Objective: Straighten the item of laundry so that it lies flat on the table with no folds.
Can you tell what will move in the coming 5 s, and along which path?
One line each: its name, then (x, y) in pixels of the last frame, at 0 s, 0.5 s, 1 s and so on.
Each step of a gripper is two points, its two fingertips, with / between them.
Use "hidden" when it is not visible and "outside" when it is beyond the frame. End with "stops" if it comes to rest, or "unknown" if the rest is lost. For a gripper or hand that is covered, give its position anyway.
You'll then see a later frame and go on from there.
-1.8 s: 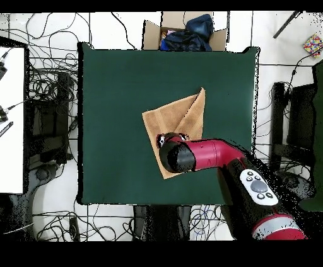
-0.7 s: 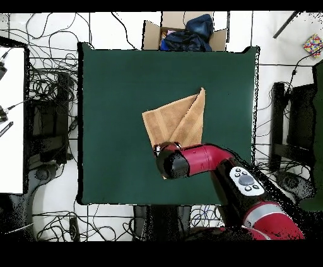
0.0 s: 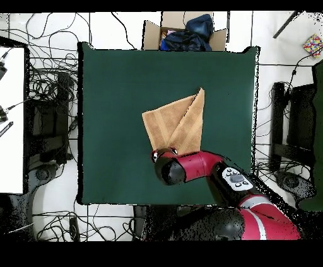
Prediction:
gripper: (157, 151)/(166, 149) (158, 150)/(166, 149) (158, 150)/(166, 149) (160, 150)/(169, 149) (160, 150)/(169, 149) (160, 150)/(169, 148) (161, 150)/(169, 148) (162, 150)/(170, 148) (162, 150)/(170, 148) (168, 148)/(168, 148) (168, 148)/(168, 148)

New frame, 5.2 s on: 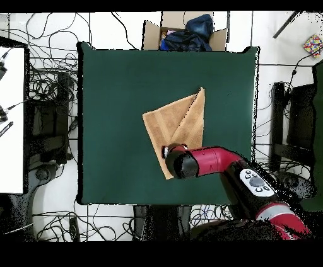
gripper: (172, 146)/(172, 146) (178, 142)/(179, 142) (175, 142)/(184, 141) (172, 144)/(181, 143) (162, 148)/(170, 146) stops

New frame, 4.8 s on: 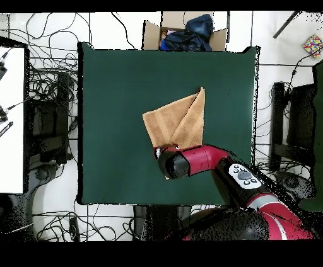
gripper: (159, 148)/(167, 146) (162, 146)/(170, 144) (169, 140)/(178, 138) (171, 138)/(180, 136) (173, 142)/(182, 141) (175, 148)/(183, 147) (171, 151)/(180, 149) (166, 154)/(174, 152) stops

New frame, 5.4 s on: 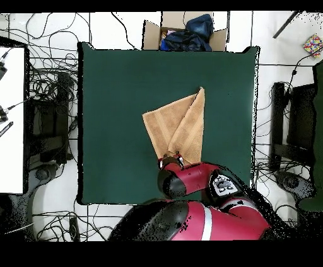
gripper: (166, 156)/(174, 153) (166, 156)/(174, 153) (170, 154)/(170, 154) (170, 154)/(170, 154) (166, 155)/(174, 153) (166, 155)/(174, 153) (166, 155)/(174, 153) (172, 152)/(172, 152) (172, 152)/(172, 152) (167, 153)/(175, 151) (167, 153)/(175, 151)

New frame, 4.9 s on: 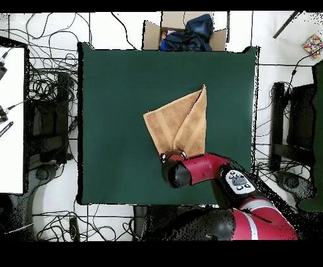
gripper: (167, 153)/(175, 151) (167, 152)/(175, 151) (170, 144)/(179, 143) (172, 140)/(181, 139) (166, 142)/(175, 140) (161, 147)/(169, 146) (160, 148)/(169, 146) (162, 144)/(170, 143) stops

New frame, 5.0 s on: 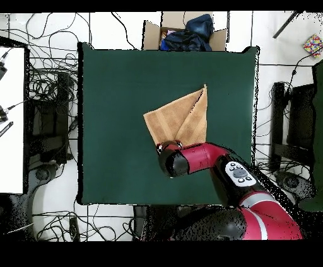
tan towel: (182, 132) (182, 131) (183, 131) (185, 130) (189, 127) stops
gripper: (163, 144)/(171, 142) (163, 143)/(172, 142) (163, 143)/(172, 142) (168, 142)/(176, 140) (180, 138)/(188, 136) (186, 133)/(194, 131) (188, 131)/(197, 130) (191, 130)/(199, 128) (190, 132)/(198, 130) (189, 135)/(198, 133) (188, 137)/(196, 135)

